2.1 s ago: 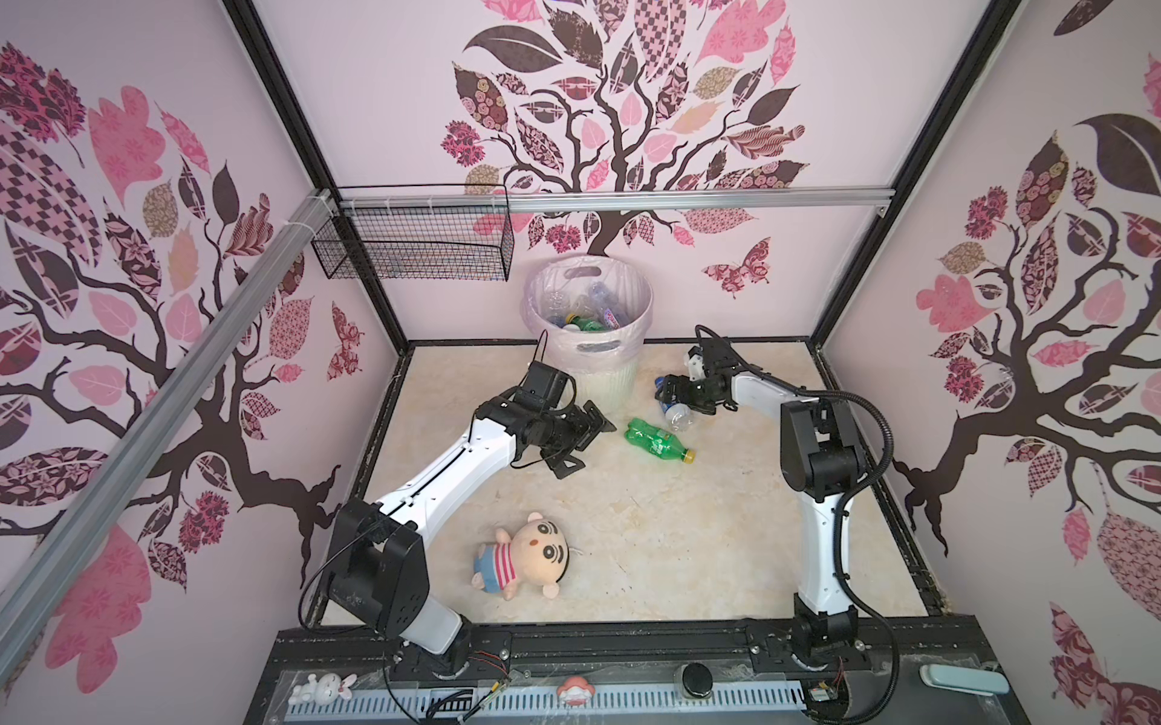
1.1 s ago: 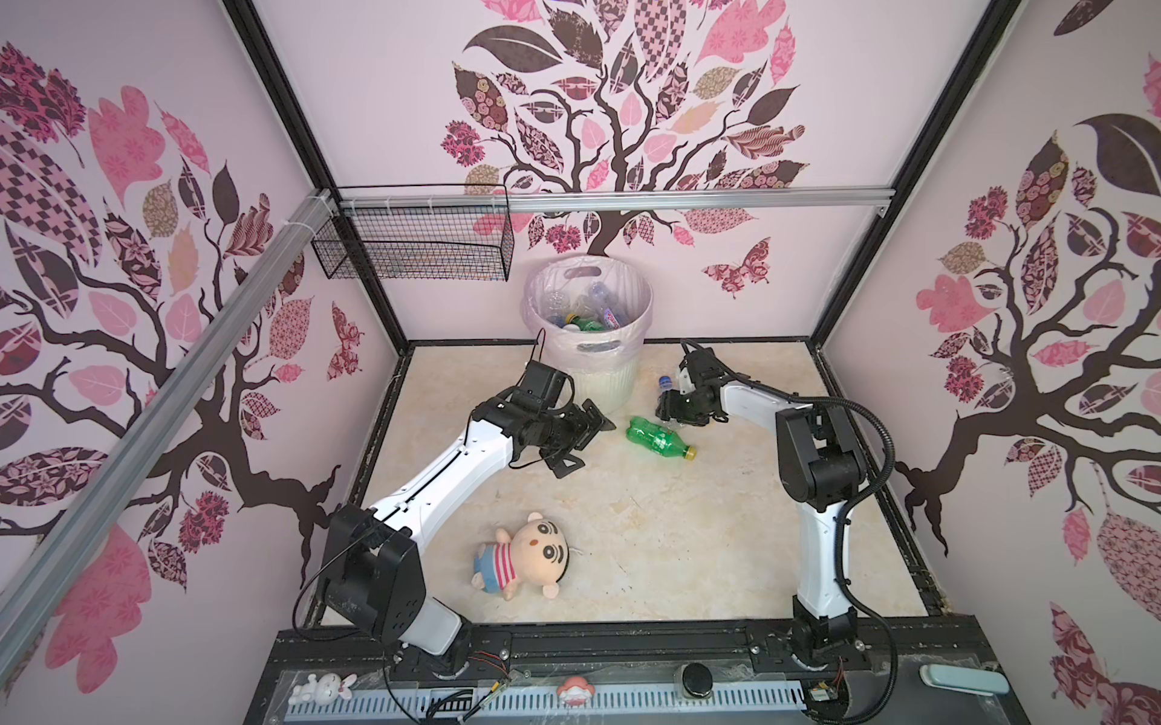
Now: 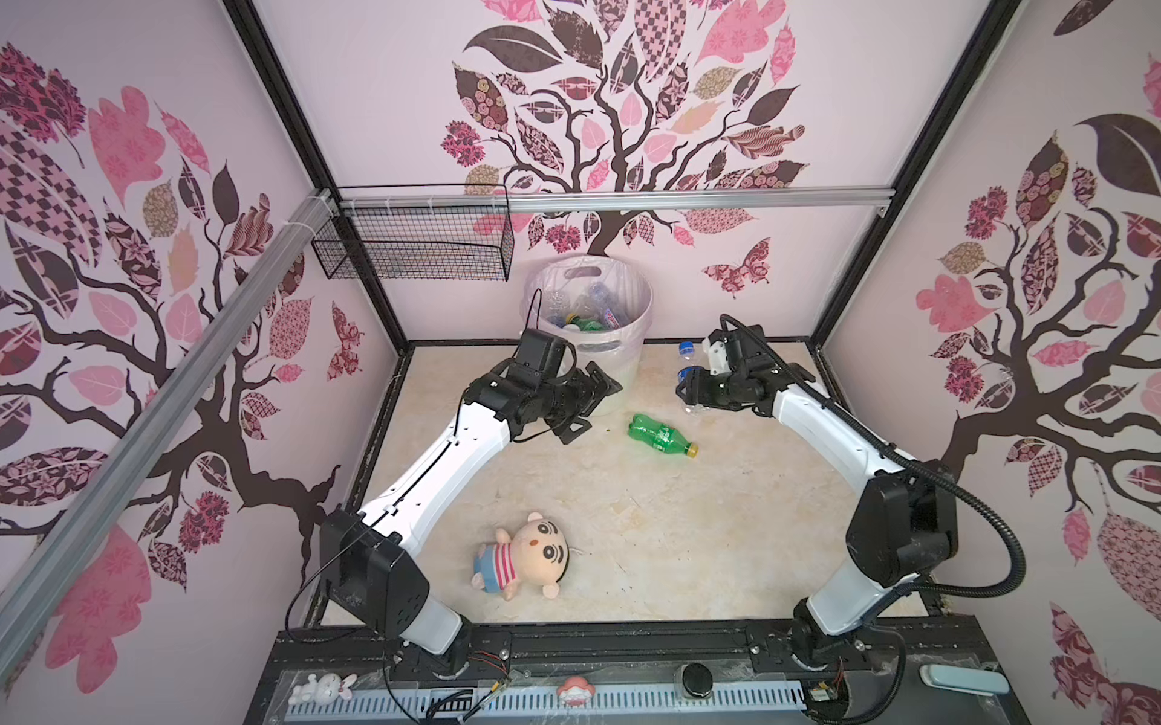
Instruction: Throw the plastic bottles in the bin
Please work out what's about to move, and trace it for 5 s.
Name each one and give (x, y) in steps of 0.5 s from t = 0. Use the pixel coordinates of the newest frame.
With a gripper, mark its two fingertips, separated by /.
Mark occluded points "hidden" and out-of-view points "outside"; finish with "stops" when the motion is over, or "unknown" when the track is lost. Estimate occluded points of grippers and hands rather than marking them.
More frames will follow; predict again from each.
clear bottle with blue label: (689, 377) (688, 384) (689, 393) (688, 391) (686, 390) (672, 387) (646, 388) (643, 389) (640, 391) (627, 363) (592, 291)
robot's left gripper: (591, 424)/(621, 388) (593, 414)/(623, 379) (604, 399)/(634, 363) (601, 406)/(631, 371) (600, 407)/(630, 372) (614, 376)/(644, 341) (613, 367)/(635, 341) (618, 360)/(633, 342) (625, 359)/(634, 348) (613, 349)/(622, 337) (561, 273)/(566, 259)
robot's right gripper: (678, 391)/(702, 395) (676, 398)/(699, 402) (677, 409)/(701, 413) (676, 409)/(699, 414) (673, 401)/(697, 406) (653, 404)/(676, 403) (632, 406)/(653, 401) (629, 408)/(649, 402) (628, 413)/(647, 405) (623, 410)/(654, 397) (651, 384)/(689, 378)

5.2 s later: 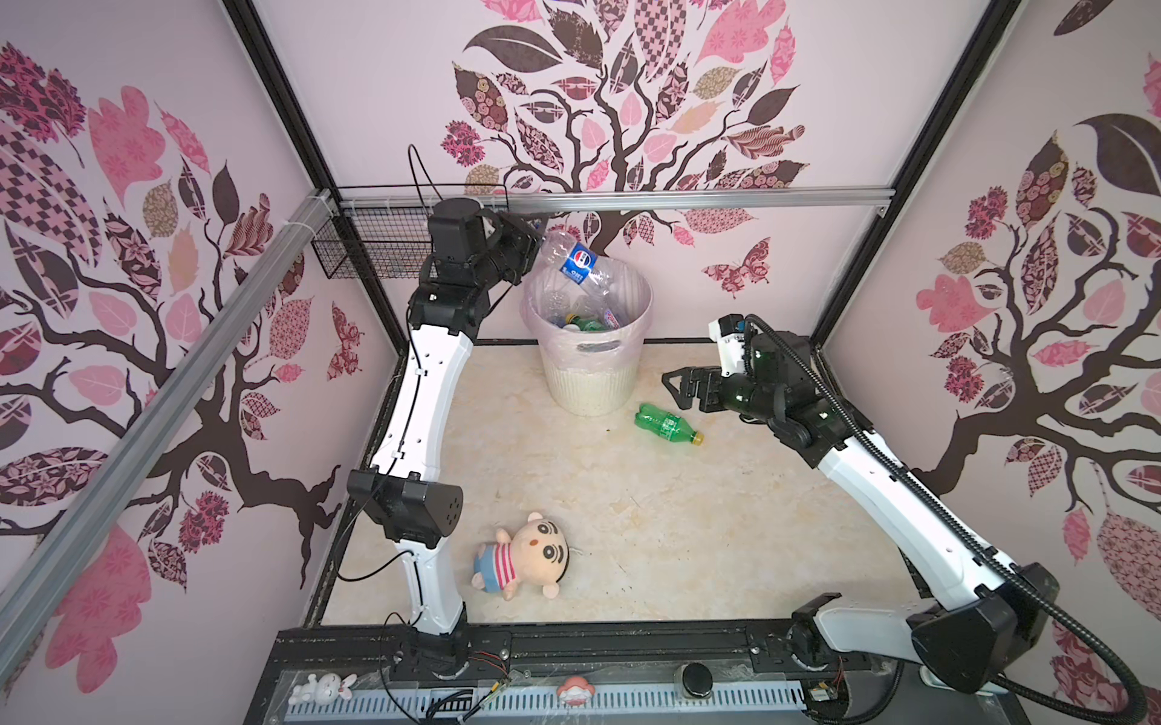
clear bottle with blue label: (579, 263) (580, 296) (592, 306) stops
green plastic bottle: (668, 424) (668, 424) (668, 424) (668, 424) (668, 424) (668, 424) (667, 427) (666, 431) (667, 401) (668, 310) (661, 231)
robot's left gripper: (539, 230)/(543, 216) (546, 264)/(555, 239) (556, 269)/(577, 228) (554, 294)/(581, 254) (542, 371)/(570, 335) (543, 403)/(570, 367) (548, 408)/(574, 371) (552, 410)/(577, 372) (555, 400)/(580, 361) (561, 370)/(586, 330) (553, 340)/(577, 299)
robot's right gripper: (662, 378)/(700, 376) (662, 382)/(701, 379) (660, 386)/(697, 384) (667, 390)/(708, 391) (656, 420)/(695, 416) (647, 421)/(684, 412) (648, 431)/(680, 422) (651, 433)/(672, 429) (657, 414)/(678, 411) (661, 300)/(684, 299) (645, 234)/(666, 235)

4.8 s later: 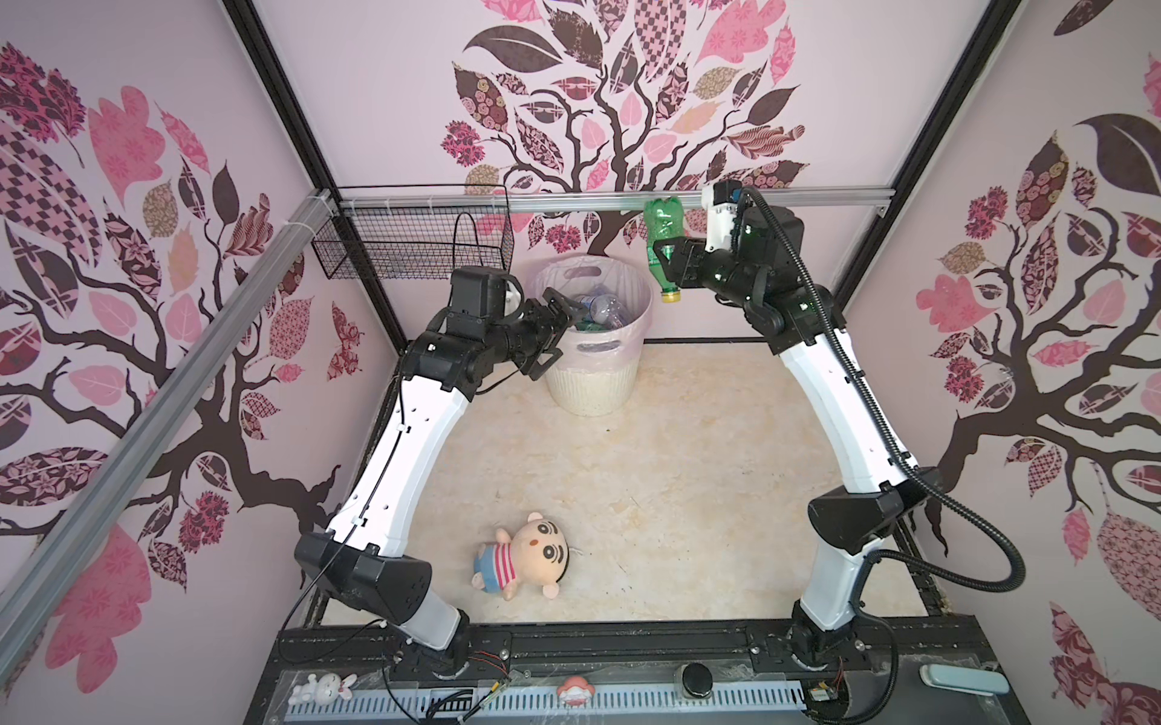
green plastic bottle: (666, 245) (653, 210) (628, 304) stops
robot's left gripper: (560, 350)/(586, 310) (539, 338)/(562, 296) (539, 347)/(561, 305) (536, 352)/(559, 310) (495, 344)/(530, 310) (425, 433)/(466, 410) (418, 453)/(459, 436) (439, 433)/(482, 424) (433, 450)/(476, 439) stops
robot's right gripper: (654, 246)/(676, 246) (642, 211)/(662, 212) (612, 258)/(641, 264) (616, 254)/(654, 261) (668, 268)/(715, 275) (720, 371)/(770, 375) (759, 433)/(807, 443) (753, 426)/(799, 438) (756, 428)/(802, 442) (754, 438)/(802, 449) (752, 423)/(798, 433)

